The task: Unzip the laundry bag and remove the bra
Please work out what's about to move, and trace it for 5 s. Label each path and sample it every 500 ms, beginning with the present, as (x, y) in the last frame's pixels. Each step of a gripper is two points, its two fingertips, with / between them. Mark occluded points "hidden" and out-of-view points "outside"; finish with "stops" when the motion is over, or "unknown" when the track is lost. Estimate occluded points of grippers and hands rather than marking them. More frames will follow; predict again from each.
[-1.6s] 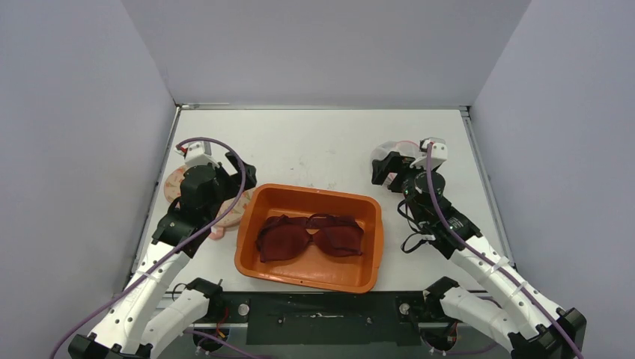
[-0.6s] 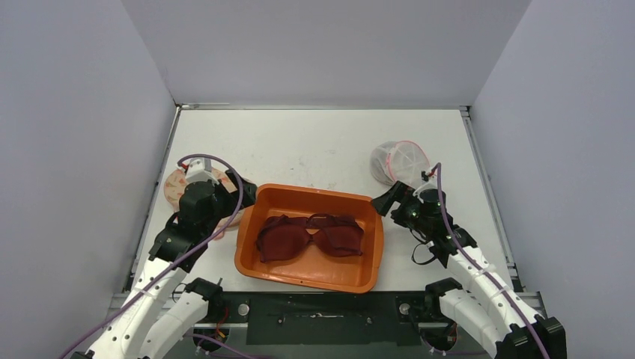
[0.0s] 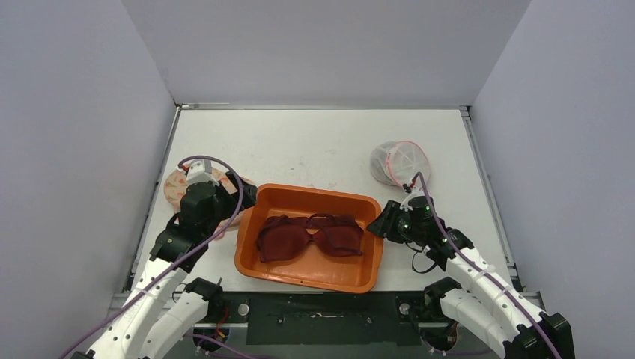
orange plastic bin: (310, 238) (307, 230) (304, 221) (305, 219) (307, 219) (310, 191) (308, 162) (306, 141) stops
dark red bra: (310, 238) (308, 231) (306, 224) (306, 222) (308, 222) (309, 196) (307, 167) (304, 145) stops
robot's left gripper: (228, 198)/(255, 187) (228, 199)/(254, 188) (225, 198)/(252, 187) (227, 219)/(254, 205) (238, 229)/(252, 221) (239, 210)/(247, 206) (239, 163)/(246, 160) (245, 141)/(252, 138) (247, 134)/(262, 128) (226, 129)/(252, 115) (251, 190)/(276, 180)
robot's right gripper: (368, 228)/(377, 231) (368, 225)/(375, 227) (360, 192)/(366, 194) (361, 193)/(368, 195) (364, 196)/(370, 198) (368, 170)/(374, 173) (359, 129)/(366, 132) (354, 120)/(361, 122) (346, 119)/(366, 127) (365, 116)/(389, 126) (408, 169)/(425, 188)

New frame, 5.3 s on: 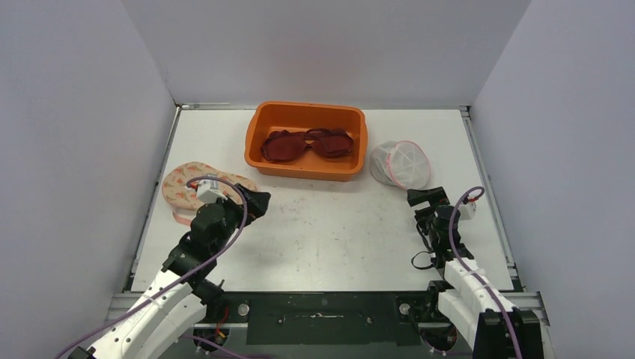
white mesh laundry bag with pink trim: (400, 165) (400, 165) (399, 161) (398, 168) (381, 182) (352, 204) (323, 225) (326, 221) (326, 221) (327, 221) (332, 223)
robot's left gripper: (247, 204)/(268, 193) (247, 211)/(267, 198) (249, 211)/(268, 197) (247, 209)/(267, 196) (245, 202)/(268, 193) (243, 194)/(265, 192) (264, 226)/(282, 221) (273, 229)/(290, 224) (276, 225)/(294, 220) stops
robot's right gripper: (410, 190)/(421, 211) (414, 180)/(418, 200) (412, 176)/(413, 182) (408, 160)/(409, 161) (372, 163)/(374, 163) (326, 216)/(328, 214) (336, 224)/(338, 223) (346, 213)/(368, 208) (341, 230)/(356, 233) (339, 231)/(344, 233) (333, 218)/(334, 219)

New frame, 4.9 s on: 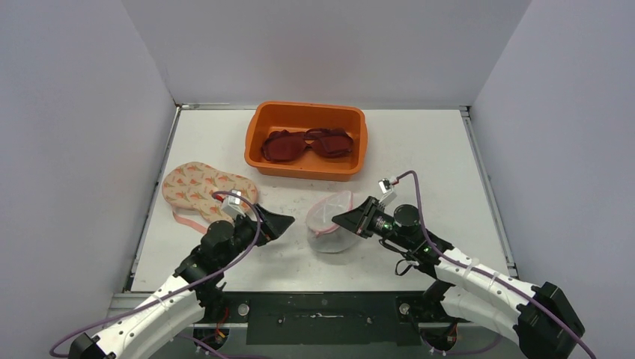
white mesh laundry bag with pink trim: (331, 222) (336, 232) (339, 235) (342, 237) (338, 228) (311, 223) (290, 219) stops
robot's left gripper: (277, 224)/(293, 217) (293, 231)/(304, 222) (308, 235)/(317, 224) (321, 234)/(327, 225) (322, 221)/(323, 220) (295, 209)/(296, 208) (283, 204)/(284, 203) (279, 188)/(280, 187) (280, 201)/(281, 200) stops
robot's right gripper: (333, 218)/(334, 219) (340, 231)/(341, 231) (344, 235)/(345, 235) (345, 235)/(346, 235) (344, 237)/(348, 236) (345, 217)/(366, 210) (328, 214)/(350, 206) (311, 226)/(325, 214) (305, 231)/(315, 224) (295, 232)/(303, 226) (297, 241)/(304, 235)

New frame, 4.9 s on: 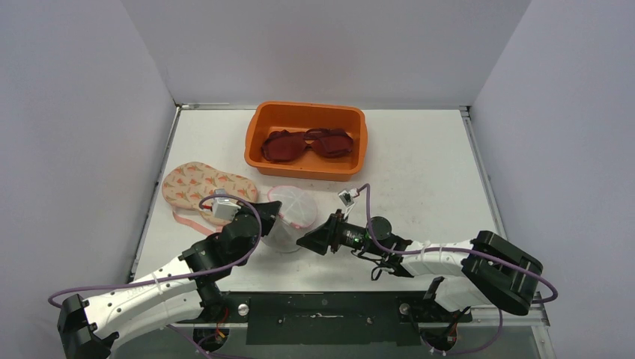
white mesh laundry bag with pink trim: (290, 219) (290, 217) (290, 218) (290, 218) (290, 218) (290, 220) (295, 221) (304, 220) (316, 213) (319, 213) (314, 218)
robot's left gripper: (278, 202)/(278, 201) (277, 201)/(277, 199) (276, 202)/(276, 201) (276, 203)/(277, 202) (276, 203)/(276, 202) (276, 203)/(276, 202) (278, 206)/(278, 205) (291, 208)/(292, 207) (307, 198)/(308, 197) (311, 194)/(312, 194) (284, 215)/(300, 208)
robot's right gripper: (297, 240)/(304, 235) (294, 238)/(300, 234) (291, 232)/(296, 228) (290, 233)/(294, 229) (291, 230)/(293, 227) (292, 228)/(294, 227) (299, 230)/(300, 230) (323, 229)/(325, 228) (336, 233)/(339, 231) (323, 239)/(325, 238) (316, 246)/(319, 244)

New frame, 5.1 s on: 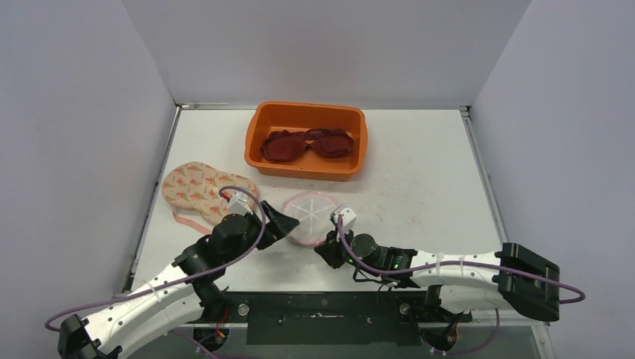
robot's left gripper: (280, 230)/(297, 220) (285, 248)/(298, 237) (295, 236)/(299, 231) (295, 233)/(296, 232) (299, 224)/(300, 223) (313, 205)/(314, 205) (288, 218)/(303, 212) (293, 246)/(305, 239) (298, 236)/(300, 234) (298, 234)/(299, 233) (297, 221)/(298, 220)
robot's right gripper: (315, 248)/(317, 246) (307, 251)/(309, 249) (304, 250)/(306, 249) (312, 248)/(314, 246) (324, 243)/(327, 241) (321, 246)/(324, 244) (312, 251)/(315, 249) (302, 253)/(305, 251) (302, 253)/(304, 251) (312, 247)/(315, 245) (324, 243)/(327, 242)

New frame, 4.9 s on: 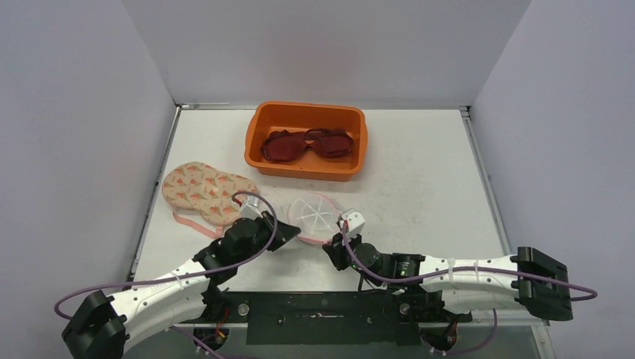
robot's left gripper: (297, 229)/(298, 228) (311, 204)/(312, 204) (291, 215)/(307, 209) (281, 243)/(299, 233) (292, 238)/(300, 233) (297, 232)/(298, 231) (298, 228)/(299, 227) (315, 201)/(316, 201) (292, 220)/(308, 216) (285, 243)/(305, 237) (293, 236)/(302, 232)
robot's right gripper: (324, 245)/(326, 244) (323, 243)/(326, 241) (316, 248)/(319, 246) (303, 250)/(306, 248) (301, 252)/(304, 250) (304, 249)/(307, 247) (320, 245)/(322, 243) (318, 241)/(321, 239) (314, 248)/(317, 246) (303, 247)/(305, 245) (301, 250)/(303, 248)

